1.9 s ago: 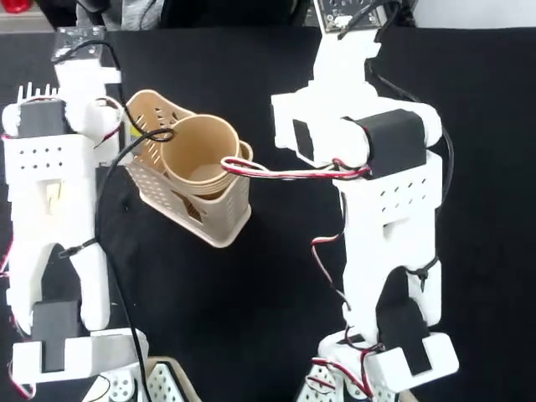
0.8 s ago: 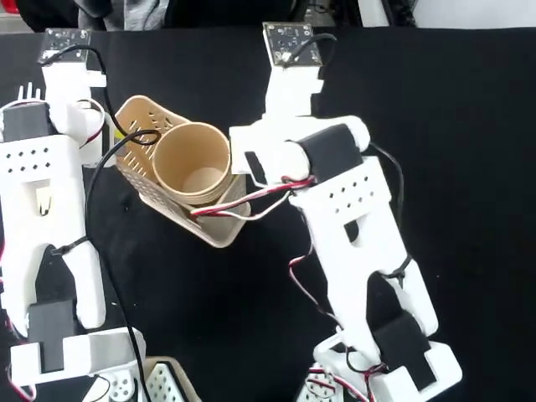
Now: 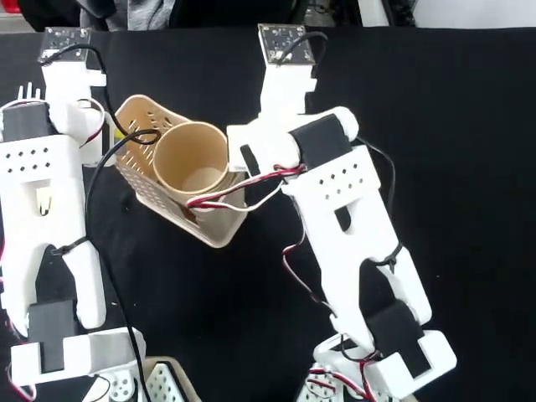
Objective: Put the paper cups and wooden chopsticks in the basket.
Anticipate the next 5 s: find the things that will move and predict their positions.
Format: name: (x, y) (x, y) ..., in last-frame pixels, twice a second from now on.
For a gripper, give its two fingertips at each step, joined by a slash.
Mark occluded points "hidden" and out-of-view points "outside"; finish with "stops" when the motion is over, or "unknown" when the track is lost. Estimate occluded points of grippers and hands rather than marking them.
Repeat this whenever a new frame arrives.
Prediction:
stack of brown paper cups: (193, 166) (194, 165) (197, 162) (210, 164) (227, 192) (223, 201) (188, 183) (193, 177) stops
beige plastic basket: (178, 173) (180, 172) (182, 172) (188, 177) (199, 188) (196, 193) (173, 189) stops
left gripper: (116, 142)/(124, 137) (117, 141)/(126, 135) (120, 140)/(130, 134) (126, 144)/(136, 137) (133, 169)/(145, 162) (127, 170)/(155, 162) (100, 134)/(164, 122) (0, 121)/(39, 111) (14, 135)/(45, 127) (27, 149)/(51, 144) (36, 157)/(52, 155)
right gripper: (241, 174)/(255, 172) (241, 176)/(255, 174) (244, 175)/(258, 173) (260, 163)/(273, 161) (285, 150)/(297, 149) (325, 136)/(337, 137) (389, 121)/(400, 124) (397, 138)/(407, 140) (380, 160)/(390, 161) (363, 181)/(372, 182) (353, 194)/(362, 194)

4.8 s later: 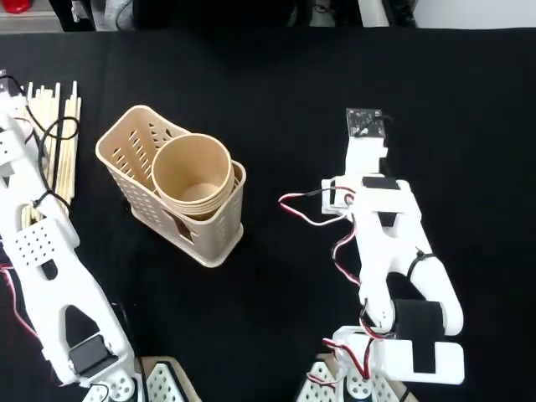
wooden chopstick: (49, 147) (47, 147) hidden hidden hidden hidden (77, 82) (150, 138) stops
left gripper: (35, 157)/(55, 154) (38, 157)/(48, 155) (31, 148)/(36, 146) (18, 132)/(21, 129) (5, 115)/(6, 112) (24, 105)/(27, 102) (85, 102)/(94, 99) (94, 122)/(123, 113) (0, 121)/(5, 115) (0, 152)/(8, 147) (4, 168)/(40, 162)

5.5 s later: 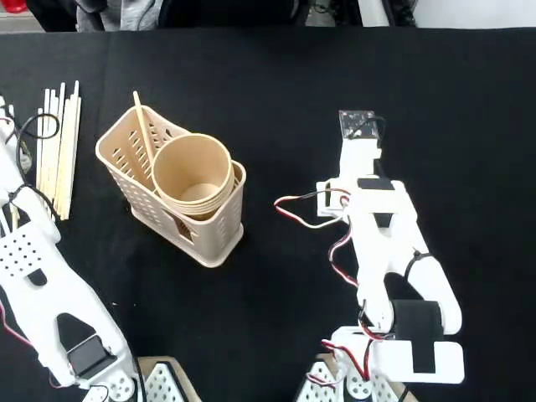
wooden chopstick: (10, 159) (10, 149) (21, 150) hidden hidden hidden (16, 141) (6, 160) (4, 163) (23, 141) (71, 84)
wooden chopstick: (13, 163) (13, 147) (27, 152) hidden hidden hidden (20, 149) (9, 163) (7, 165) (26, 142) (76, 82)
pair of wooden chopsticks: (44, 151) (44, 151) (42, 151) hidden hidden hidden (24, 158) (55, 182) (101, 189) (106, 193) hidden
wooden chopstick: (2, 172) (0, 172) hidden hidden hidden hidden hidden hidden hidden hidden (0, 194)
left gripper: (2, 161)/(30, 156) (0, 149)/(25, 144) (13, 154)/(41, 149) (28, 159)/(48, 155) (29, 152)/(42, 148) (19, 136)/(30, 133) (10, 145)/(20, 140) (1, 148)/(7, 142) (0, 138)/(2, 132) (18, 122)/(24, 118) (90, 123)/(100, 118)

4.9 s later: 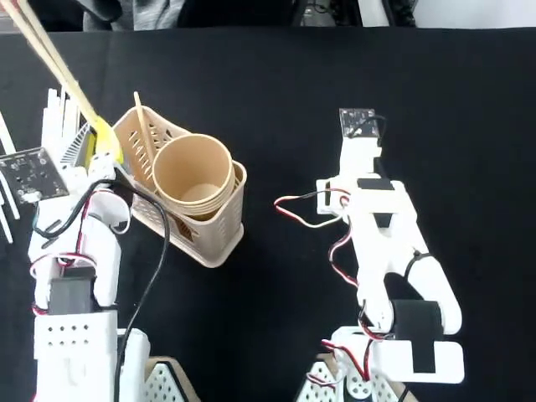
wooden chopstick: (67, 84) (85, 84) (131, 120) (150, 134) stops
wooden chopstick: (72, 82) (90, 84) (152, 134) (178, 154) stops
wooden chopstick: (2, 162) (2, 162) hidden hidden (2, 162) (1, 162) (0, 161) (1, 162) (3, 162) (3, 166) (3, 176)
left gripper: (88, 122)/(97, 117) (100, 126)/(111, 121) (63, 135)/(90, 126) (0, 154)/(7, 146) outside outside outside outside outside (0, 191)/(9, 181) (0, 198)/(15, 190)

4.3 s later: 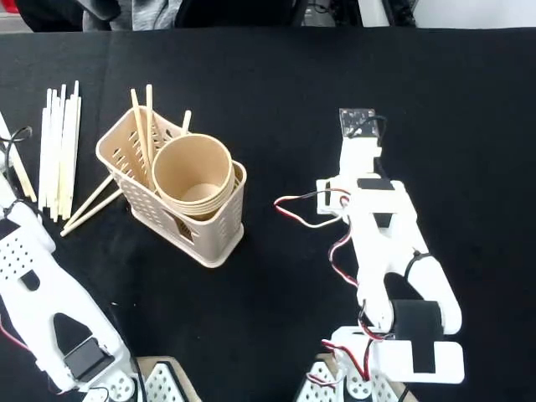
wooden chopstick: (3, 162) (3, 172) (3, 181) (3, 191) (5, 175) (5, 176) (6, 186) (7, 189) (7, 189) (9, 192) (9, 195)
wooden chopstick: hidden hidden hidden hidden (0, 184) (0, 185) hidden hidden hidden hidden (2, 201)
left gripper: (0, 188)/(7, 178) (0, 195)/(13, 187) (0, 202)/(19, 196) (0, 209)/(25, 205) (0, 202)/(11, 196) (0, 199)/(8, 194) (0, 200)/(12, 197) (0, 201)/(13, 199) (0, 201)/(11, 198) (0, 201)/(8, 196) outside

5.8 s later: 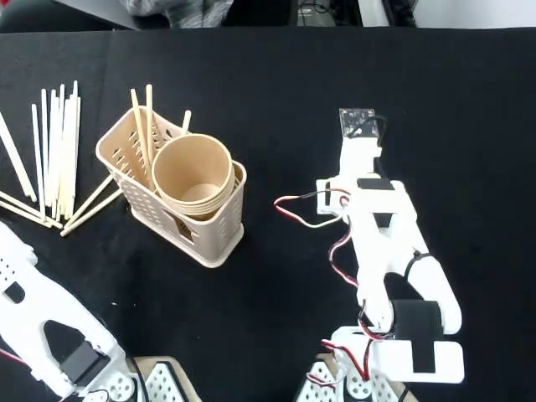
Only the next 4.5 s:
wooden chopstick: (2, 203) (0, 213) hidden hidden hidden hidden (55, 97) (62, 73) (66, 52) (87, 49)
left gripper: outside outside outside outside outside (0, 127)/(0, 124) (34, 96)/(43, 92) (49, 65)/(59, 61) (50, 39)/(58, 35) (78, 40)/(85, 36)

